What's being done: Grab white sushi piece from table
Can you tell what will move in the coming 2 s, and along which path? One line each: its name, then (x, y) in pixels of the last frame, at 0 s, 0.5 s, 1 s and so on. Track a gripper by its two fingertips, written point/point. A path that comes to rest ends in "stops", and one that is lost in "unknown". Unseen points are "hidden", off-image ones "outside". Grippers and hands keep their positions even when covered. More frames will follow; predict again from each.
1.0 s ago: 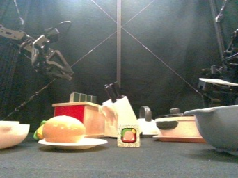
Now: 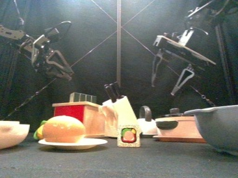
right gripper: (153, 87)/(172, 94) (134, 105)/(156, 113) (118, 121)/(142, 128) (117, 128)/(141, 132) (116, 135)/(141, 136)

